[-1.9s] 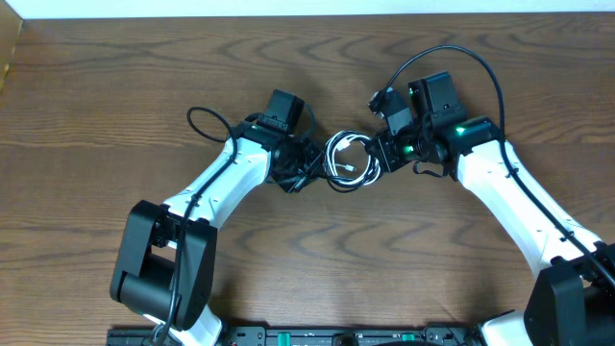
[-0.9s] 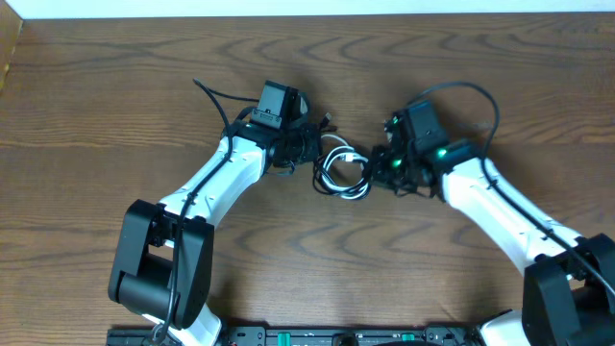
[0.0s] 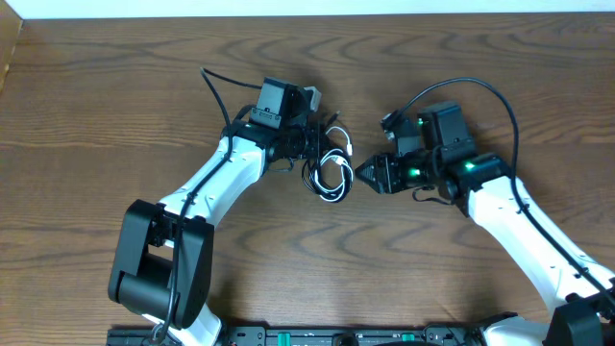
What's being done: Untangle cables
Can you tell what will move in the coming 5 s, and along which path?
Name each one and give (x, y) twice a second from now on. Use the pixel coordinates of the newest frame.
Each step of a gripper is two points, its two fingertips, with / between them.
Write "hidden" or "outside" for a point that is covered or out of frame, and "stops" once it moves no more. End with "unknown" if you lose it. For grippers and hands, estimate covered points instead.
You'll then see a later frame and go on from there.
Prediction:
white cable: (334, 168) (337, 167) (343, 168) (341, 168) (339, 167) (340, 165) (340, 162) (342, 162) (343, 163) (346, 164) (350, 165)
black cable: (326, 169) (330, 167) (335, 165) (336, 165) (337, 164) (337, 161) (337, 162) (337, 161) (339, 161) (342, 162) (346, 164)
robot's left gripper: (327, 140)/(328, 140) (330, 138)/(331, 137) (346, 137)/(347, 137) (347, 134)/(348, 134) (339, 133)/(353, 127) (308, 150)/(323, 139) (325, 167)/(342, 163) (326, 163)/(327, 163) (321, 156)/(335, 155) stops
robot's right gripper: (356, 173)/(370, 169) (363, 166)/(380, 160) (336, 151)/(345, 144) (334, 149)/(337, 146) (332, 149)/(332, 149) (335, 142)/(335, 142) stops

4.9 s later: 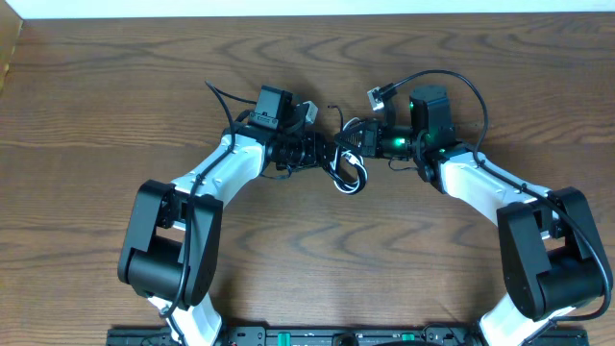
white cable: (349, 165) (355, 165) (352, 165) (349, 171) (345, 173) (342, 168) (341, 164) (341, 157) stops
black cable: (345, 163) (350, 165) (346, 165) (344, 168) (342, 168) (341, 163) (340, 159) (339, 151) (340, 149) stops
robot's left gripper: (322, 158)/(336, 156) (328, 163)/(341, 162) (331, 162)/(337, 162) (333, 164)/(334, 164) (329, 157)/(331, 157) (336, 147)/(337, 147) (338, 135)/(339, 134) (341, 125)/(342, 124) (342, 118)/(343, 117) (336, 115)/(337, 114) (335, 114)/(336, 113)
robot's right gripper: (336, 138)/(336, 138) (336, 139)/(336, 139) (335, 139)/(335, 139) (338, 145)/(338, 145) (344, 160)/(344, 160) (337, 165)/(337, 165) (330, 163)/(330, 163) (339, 156)/(352, 153) (347, 159)/(359, 152) (357, 164)/(372, 161) (349, 162)/(361, 168)

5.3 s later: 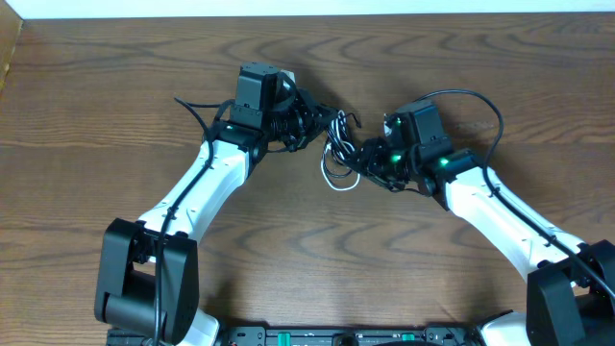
white cable: (339, 153) (336, 151) (331, 151) (329, 149) (327, 144) (329, 134) (331, 138) (342, 135) (341, 134) (334, 147) (334, 159)
black cable: (339, 145) (337, 145) (333, 146) (332, 145) (332, 143) (336, 140) (341, 148) (359, 155) (367, 147) (361, 154) (350, 174)
robot's left gripper: (335, 114)/(336, 113) (335, 114)/(336, 113) (335, 114)/(336, 113) (334, 114)/(335, 113) (334, 113)/(335, 112) (334, 113)/(334, 112) (314, 106)/(315, 105) (315, 108)/(316, 107) (325, 113)/(326, 112) (315, 139)/(316, 138) (326, 144)/(327, 144)
robot's right gripper: (345, 160)/(357, 168) (347, 159)/(353, 164) (336, 169)/(341, 172) (332, 166)/(338, 170) (330, 160)/(339, 168) (342, 155)/(342, 155) (358, 172)/(358, 172) (409, 179)/(409, 179) (460, 143)/(460, 143) (427, 116)/(427, 116) (388, 123)/(409, 119)

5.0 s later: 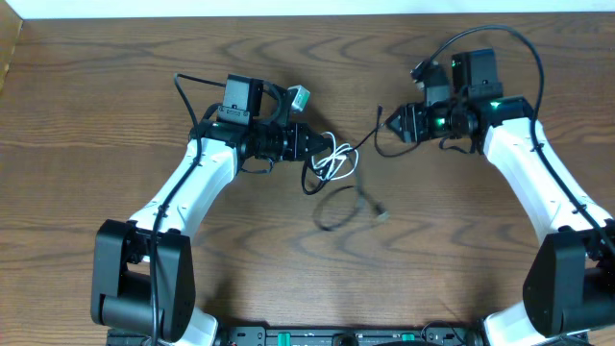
white cable: (334, 160) (325, 159) (313, 150) (304, 145) (303, 145) (302, 146) (300, 148) stops
black cable: (350, 175) (340, 184) (332, 178) stops
robot's left gripper: (325, 144)/(326, 144) (317, 141)/(318, 141) (296, 131)/(297, 131) (288, 128)/(289, 128) (288, 129)/(289, 129) (283, 128)/(284, 127) (282, 129)/(283, 128) stops
robot's right gripper: (385, 125)/(405, 122) (339, 152)/(359, 147) (348, 138)/(379, 137) (348, 100)/(381, 97) (320, 121)/(335, 119) (296, 139)/(305, 137) (286, 142)/(295, 140) (287, 141)/(293, 139) (284, 145)/(284, 145) (306, 133)/(306, 133) (328, 100)/(328, 100)

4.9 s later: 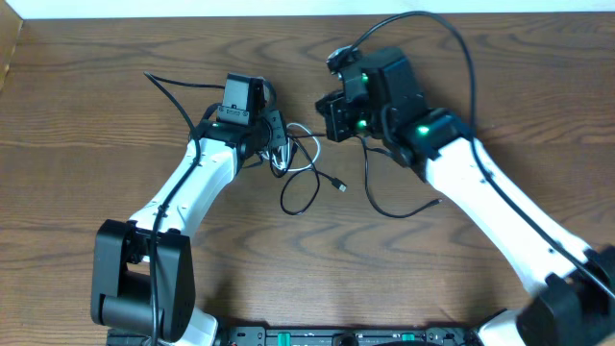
white cable: (292, 149) (306, 146) (306, 145) (306, 143) (306, 142) (306, 142) stops
robot's left gripper: (277, 129)/(278, 128) (292, 128)/(293, 128) (293, 126)/(296, 127) (279, 127)/(286, 127) (267, 128)/(278, 126) (266, 132)/(278, 129) (268, 134)/(278, 131) stops
robot's right gripper: (319, 106)/(319, 106) (358, 95)/(362, 94) (344, 113)/(361, 107) (320, 129)/(335, 124) (297, 134)/(310, 129) (292, 132)/(304, 129) (293, 127)/(305, 124) (290, 127)/(303, 123) (288, 123)/(302, 119) (287, 122)/(301, 119) (288, 129)/(288, 129)

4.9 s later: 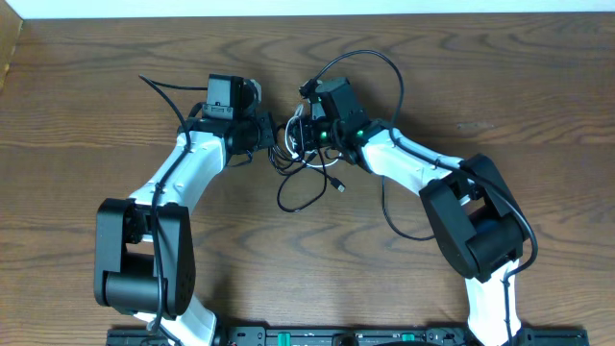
white cable: (304, 139) (302, 133) (301, 130) (306, 130) (316, 129) (339, 120) (354, 122) (360, 126) stops
black cable: (326, 180) (326, 179) (327, 178) (328, 178) (330, 176) (355, 178) stops
robot's left gripper: (272, 131)/(274, 131) (272, 131)/(275, 130) (266, 132)/(281, 129) (264, 133)/(283, 128) (257, 134)/(290, 126) (242, 135)/(276, 123) (261, 131)/(286, 124) (268, 131)/(291, 126) stops
robot's right gripper: (290, 129)/(291, 129) (285, 114)/(285, 114) (294, 106)/(294, 106) (322, 114)/(322, 114) (342, 106)/(342, 106) (346, 85)/(346, 85) (356, 89)/(356, 89) (370, 113)/(370, 113) (367, 115)/(382, 114) (392, 119)/(410, 119) (387, 133)/(399, 132)

